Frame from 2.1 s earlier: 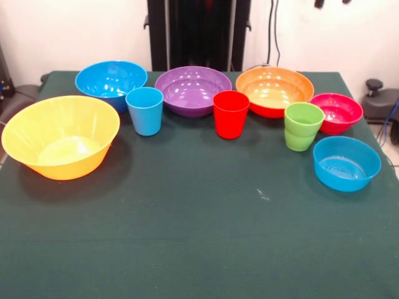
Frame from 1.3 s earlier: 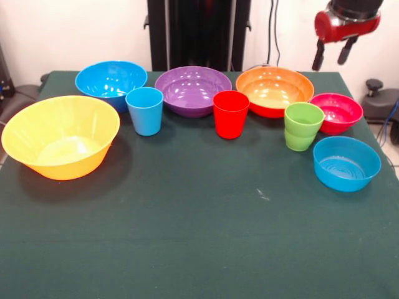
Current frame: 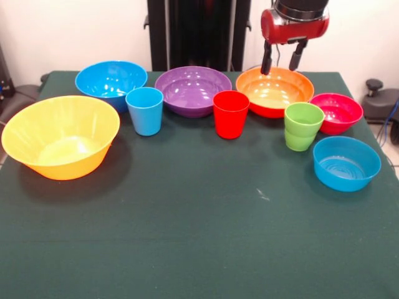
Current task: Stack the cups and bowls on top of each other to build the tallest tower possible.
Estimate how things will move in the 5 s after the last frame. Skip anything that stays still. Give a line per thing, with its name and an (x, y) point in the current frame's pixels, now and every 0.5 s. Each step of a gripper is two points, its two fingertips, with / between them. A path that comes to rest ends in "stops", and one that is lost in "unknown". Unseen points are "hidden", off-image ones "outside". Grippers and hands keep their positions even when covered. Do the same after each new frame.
gripper: (291, 69)/(271, 72) (293, 67)/(271, 71) (276, 67)/(253, 71) (283, 69)/(260, 74) (302, 75)/(278, 81) (358, 86)/(338, 94) outside/(383, 90) (385, 90)/(366, 95) (365, 93)/(347, 98) (353, 97)/(337, 101) (340, 100)/(325, 104)

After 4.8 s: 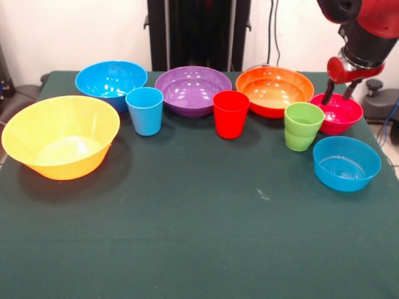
small pink bowl: (335, 113) (335, 113) (335, 113) (337, 113) (345, 112) (355, 114) (355, 117) (353, 117) (351, 119) stops
gripper: (344, 100)/(329, 103) (335, 103)/(320, 106) (344, 103)/(328, 106) (357, 100)/(341, 103) (377, 108)/(360, 111) (382, 131)/(365, 132) (380, 134)/(362, 135) (373, 122)/(354, 123) (371, 107)/(351, 107) (371, 105)/(350, 105) (369, 101)/(349, 101)

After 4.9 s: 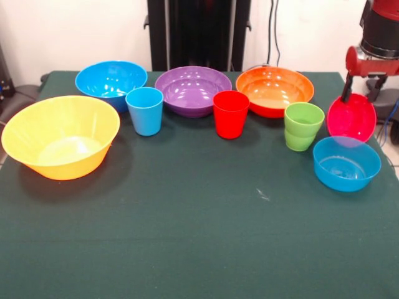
small pink bowl: (352, 120) (340, 113) (338, 112) (338, 112) (339, 112) (343, 111) (341, 113) stops
gripper: (369, 103)/(349, 103) (362, 98)/(343, 98) (356, 98)/(337, 99) (356, 98)/(338, 99) (354, 99)/(337, 100) (353, 100)/(335, 101) (350, 99)/(333, 99) (360, 94)/(342, 95) (366, 91)/(347, 91) (366, 101)/(348, 102) (364, 107)/(347, 107)

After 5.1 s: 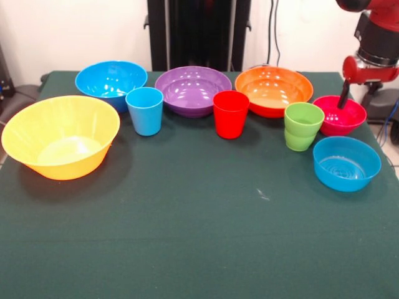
small pink bowl: (339, 115) (337, 115) (337, 115) (337, 115) (335, 115) (332, 116) (338, 114) (353, 98) (355, 67) (326, 52) (274, 64)
gripper: (362, 108)/(345, 108) (355, 112)/(338, 113) (354, 118)/(337, 119) (360, 118)/(343, 119) (353, 117)/(350, 117) (353, 118)/(353, 118) (357, 115)/(357, 115) (378, 94)/(378, 94) (382, 63)/(382, 63) (355, 48)/(355, 48) (308, 61)/(308, 61)

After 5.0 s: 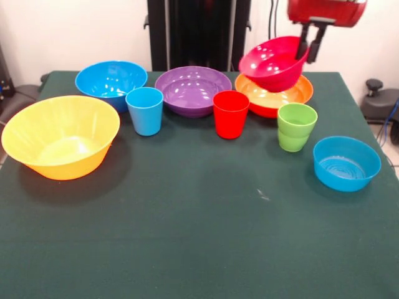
small pink bowl: (274, 64) (251, 85) (238, 101) (212, 102) (208, 115) (219, 130) (228, 142) (224, 148) (217, 155) (213, 163) (213, 172)
gripper: (306, 62)/(306, 62) (285, 83)/(285, 83) (271, 98)/(271, 98) (243, 100)/(243, 100) (235, 112)/(235, 112) (249, 128)/(249, 128) (257, 137)/(257, 137) (255, 143)/(255, 143) (245, 150)/(245, 150) (242, 157)/(242, 157) (242, 167)/(242, 167)

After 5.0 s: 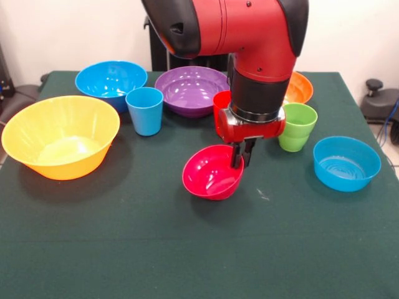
gripper: (243, 167)/(243, 167) (250, 169)/(229, 172) (248, 169)/(227, 172) (271, 125)/(248, 128) (286, 93)/(262, 97) (287, 91)/(263, 96) (288, 81)/(266, 86) (291, 65)/(271, 71) (301, 67)/(282, 73) (323, 75)/(305, 82) (315, 82)/(299, 89)

